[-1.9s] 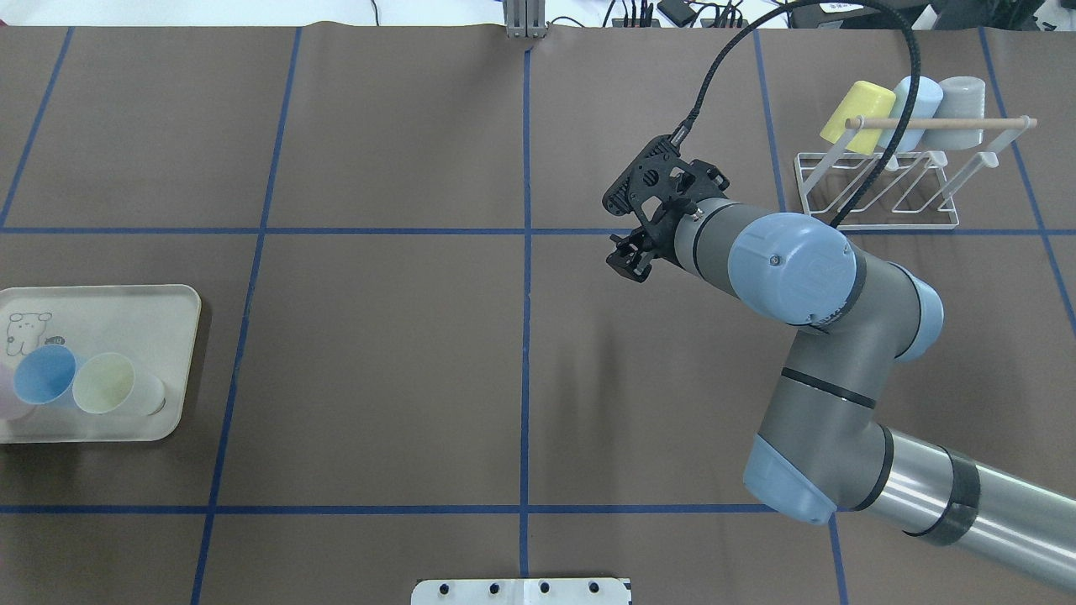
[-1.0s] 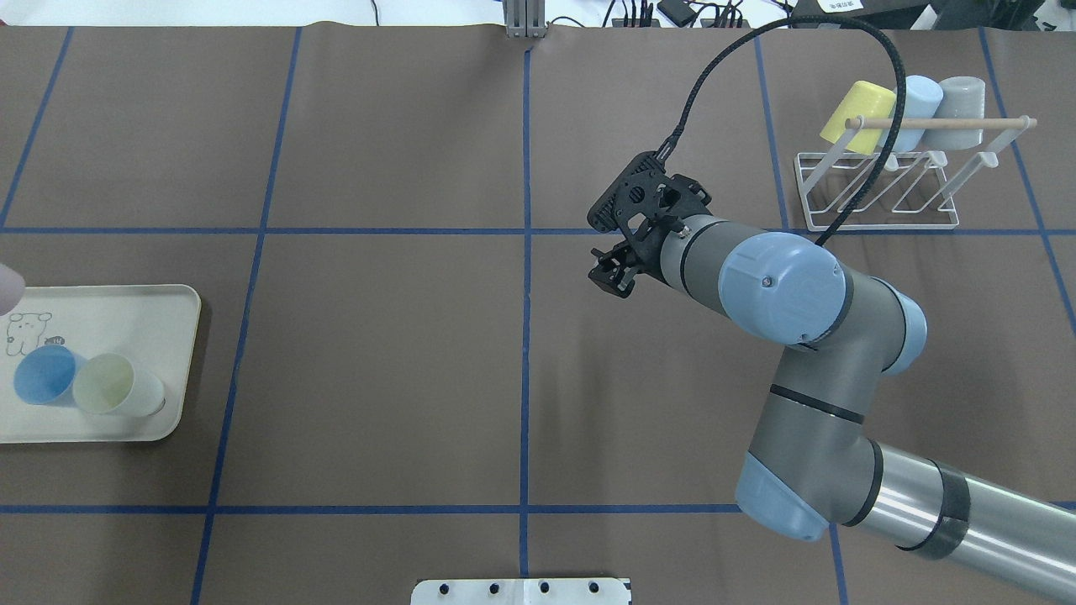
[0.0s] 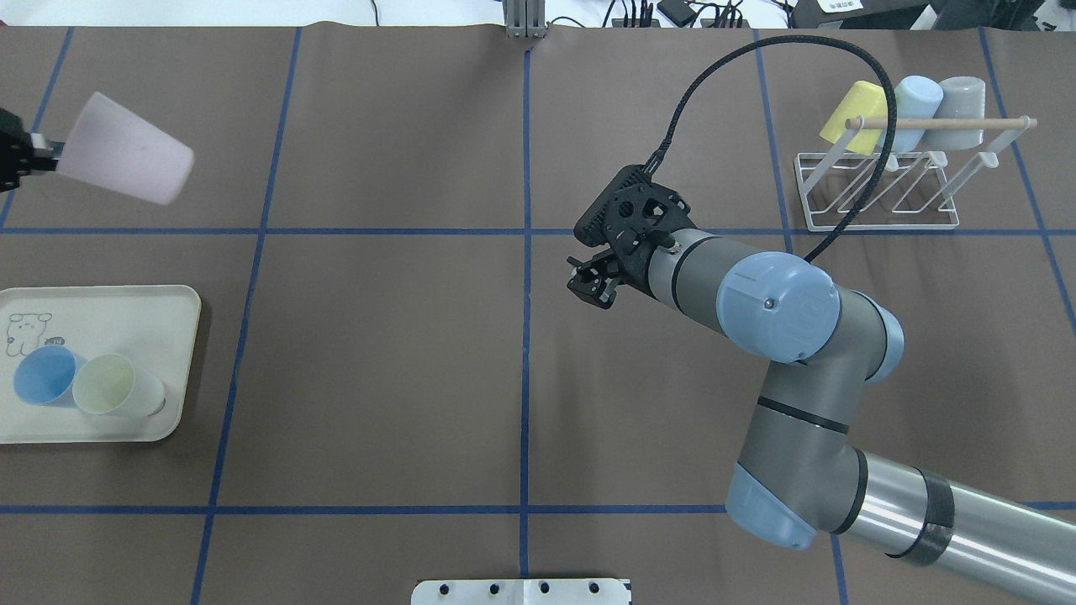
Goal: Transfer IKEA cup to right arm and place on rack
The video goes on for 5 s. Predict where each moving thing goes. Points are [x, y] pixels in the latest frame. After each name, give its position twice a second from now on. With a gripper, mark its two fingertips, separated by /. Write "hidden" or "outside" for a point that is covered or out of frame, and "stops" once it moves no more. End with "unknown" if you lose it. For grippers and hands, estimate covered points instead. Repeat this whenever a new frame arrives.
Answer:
pink cup: [124, 150] [385, 178] [446, 217] [456, 250] [465, 278] [472, 293] [476, 299] [481, 306] stops
robot's left gripper: [155, 162]/[155, 161] [347, 195]/[348, 193] [402, 230]/[403, 228] [415, 255]/[416, 253] [421, 278]/[422, 277] [432, 299]/[433, 299] [434, 305]/[436, 304] stops
robot's right gripper: [570, 263]/[614, 209] [556, 278]/[599, 222] [518, 324]/[557, 262] [497, 352]/[534, 287] [491, 352]/[529, 285] [486, 348]/[525, 282] [485, 348]/[524, 281] [482, 358]/[521, 291] [480, 363]/[518, 295] stops

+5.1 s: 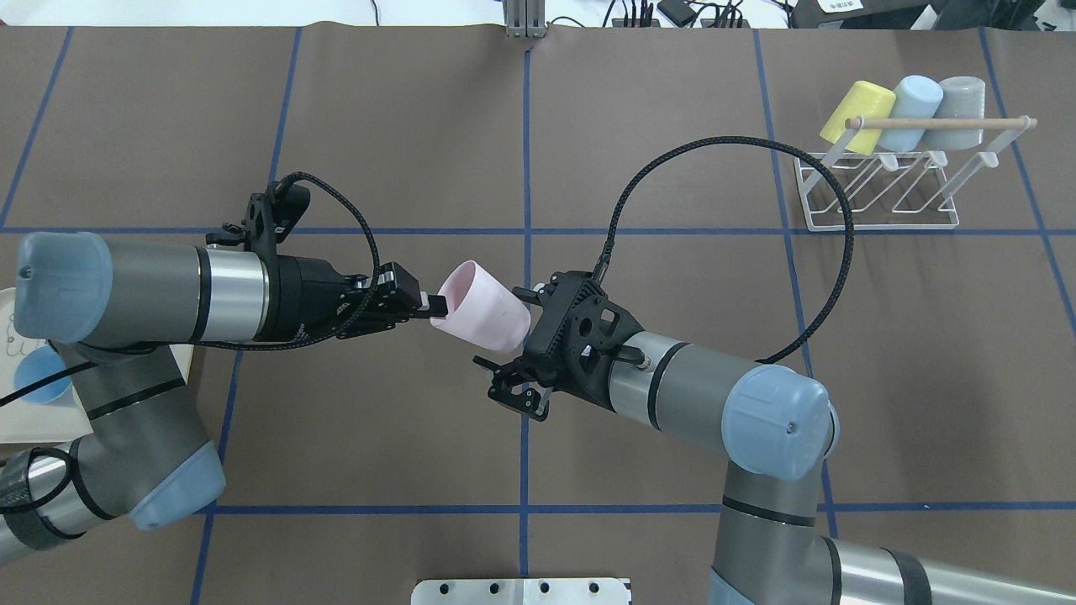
pink cup: [481, 308] [481, 309] [481, 307] [496, 291] [559, 236] [703, 150] [843, 98] [953, 91] [981, 104] [986, 126] [972, 144]
robot's left gripper: [441, 306]/[442, 305] [440, 307]/[442, 306] [429, 314]/[451, 299] [379, 308]/[421, 287] [297, 302]/[340, 299] stops
robot's right gripper: [479, 359]/[514, 297] [479, 352]/[509, 299] [480, 347]/[508, 299] [488, 334]/[516, 287] [563, 271]/[591, 230] [713, 185]/[730, 137] [883, 115]/[882, 58] [1011, 108]/[994, 56] [1031, 123]/[1012, 74] [1014, 144]/[995, 97] [1003, 161]/[985, 116]

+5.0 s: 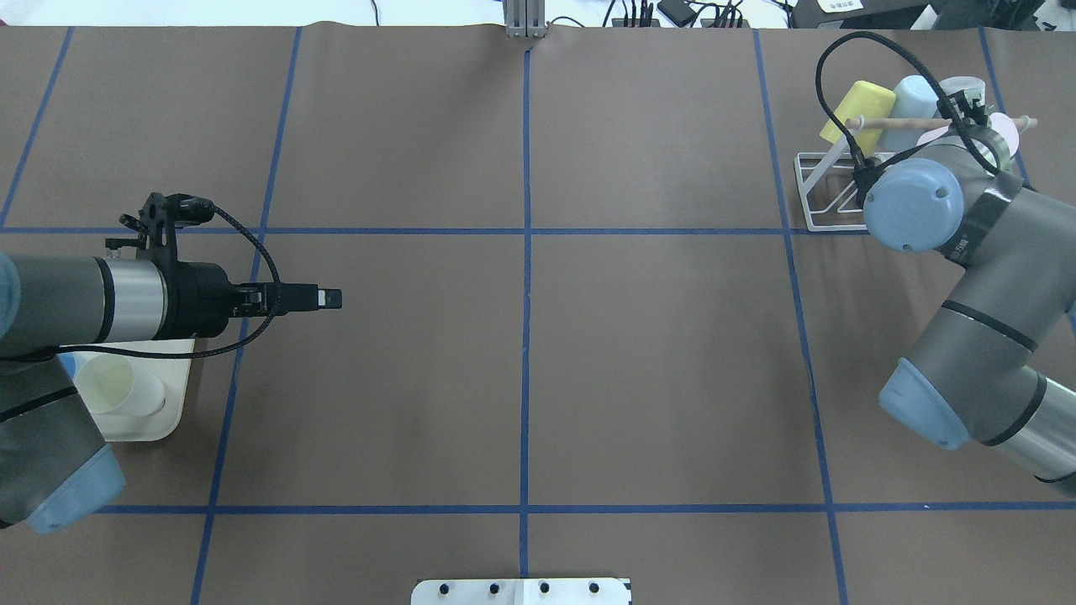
pink cup: [972, 145] [961, 157] [946, 165] [933, 175] [925, 181] stops
robot's left gripper: [294, 301]/[337, 299] [294, 301]/[337, 299] [295, 301]/[339, 299] [296, 300]/[340, 299] [279, 303]/[322, 302] [153, 292]/[199, 304] [15, 312]/[68, 334] outside/[26, 341] outside/[40, 355] [9, 344]/[58, 366] [42, 353]/[50, 357]
robot's right gripper: [1004, 161]/[985, 116] [995, 168]/[975, 124] [982, 178]/[960, 134] [963, 181]/[934, 125] [881, 166]/[869, 101] [762, 215]/[780, 146] [660, 251]/[701, 191] [587, 261]/[640, 208] [559, 270]/[615, 218] [561, 277]/[616, 226] [563, 281]/[617, 229]

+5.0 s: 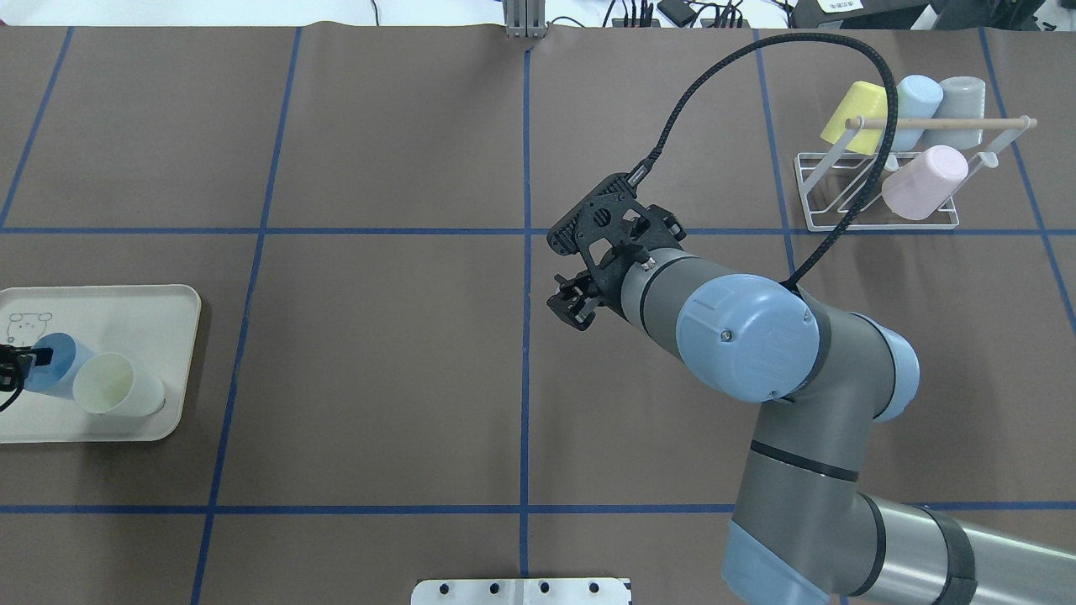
blue cup: [62, 368] [48, 343] [36, 269] [103, 218] [229, 213] [377, 250] [446, 284] [480, 313] [489, 314] [498, 316] [500, 318]
robot's left gripper: [42, 353]/[50, 357] [24, 331]/[26, 331] outside [50, 207]/[51, 207] [216, 205]/[217, 204] [353, 250]/[354, 249] [420, 282]/[422, 281] [452, 309]/[453, 308] [469, 309]/[471, 309] [472, 312]/[473, 311] [476, 318]/[477, 318]
robot's right gripper: [563, 281]/[617, 230] [562, 285]/[616, 234] [559, 286]/[612, 236] [536, 288]/[588, 240] [512, 321]/[558, 266] [507, 364]/[547, 302] [505, 376]/[542, 311] [500, 377]/[538, 311] [498, 377]/[537, 311] stops

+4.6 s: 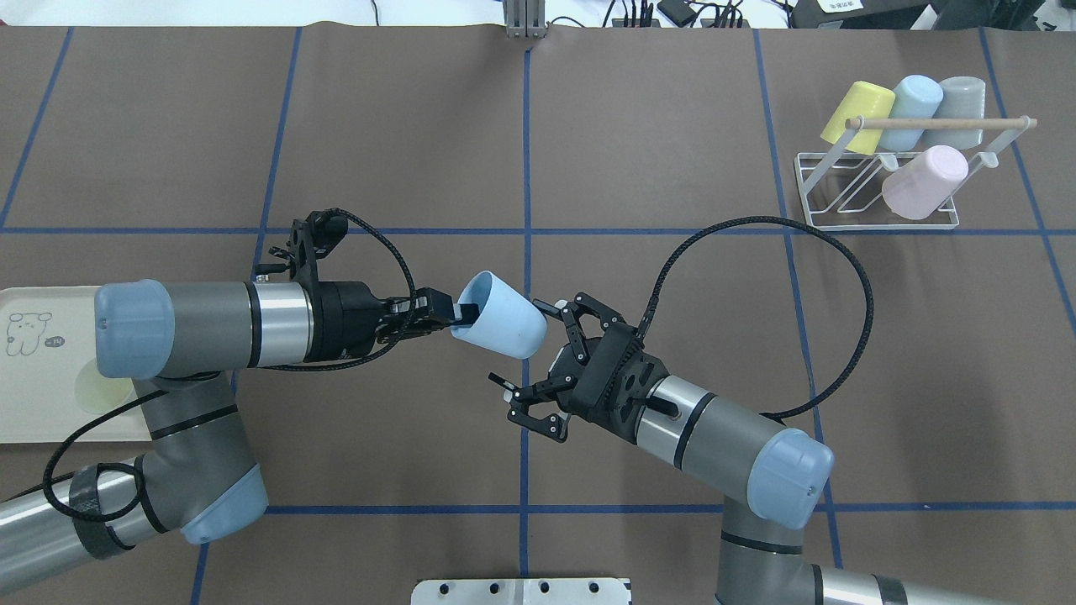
blue cup: [499, 316] [500, 319] [502, 321] [503, 324] [501, 325] [503, 328] [517, 308] [531, 289] [583, 244] [680, 176] [804, 127]
robot's left gripper: [473, 313]/[474, 312] [475, 319]/[477, 318] [475, 320]/[476, 320] [475, 320]/[477, 320] [475, 321]/[476, 320] [475, 321]/[479, 319] [449, 315]/[478, 301] [351, 304]/[386, 293] [294, 309]/[328, 304] stops
robot's right gripper: [493, 374]/[532, 307] [493, 371]/[532, 305] [493, 371]/[533, 305] [494, 371]/[533, 305] [493, 365]/[527, 308] [495, 360]/[523, 313] [497, 359]/[525, 312] [511, 334]/[539, 288] [570, 277]/[598, 238] [683, 207]/[706, 165] [818, 161]/[827, 109]

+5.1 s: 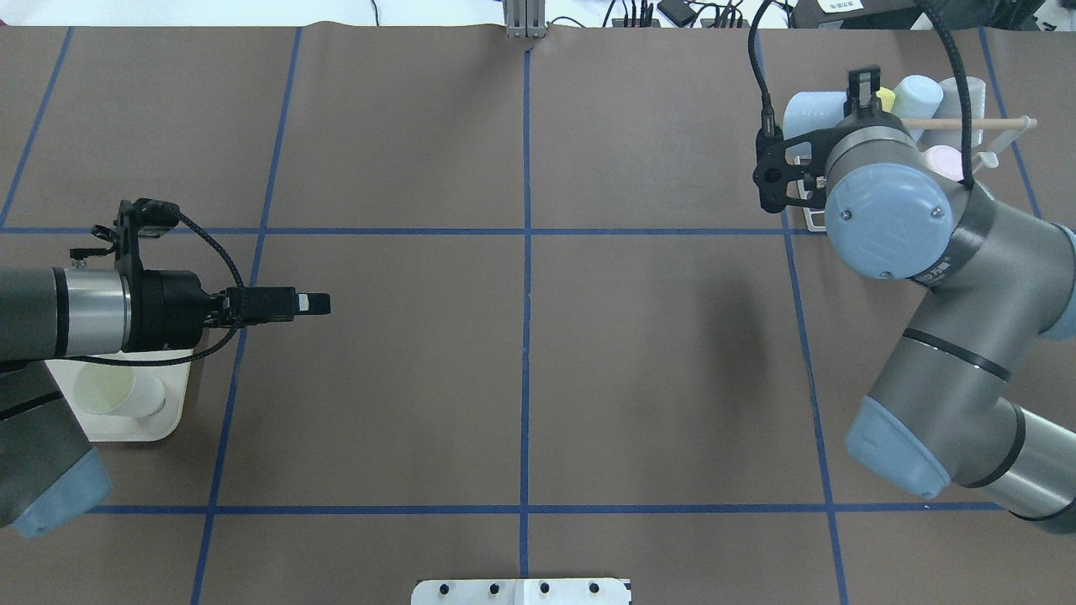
blue cup: [824, 116] [883, 115] [915, 122] [914, 128] [910, 135] [907, 144] [903, 154] [901, 156] [898, 159] [894, 161] [878, 171]
robot's right gripper: [854, 146]/[854, 92] [932, 124]/[910, 77] [971, 134]/[941, 92] [966, 140]/[938, 98] [957, 150]/[930, 108] [947, 159]/[919, 117] [942, 165]/[915, 125] [940, 168]/[912, 128] [937, 170]/[910, 130] stops

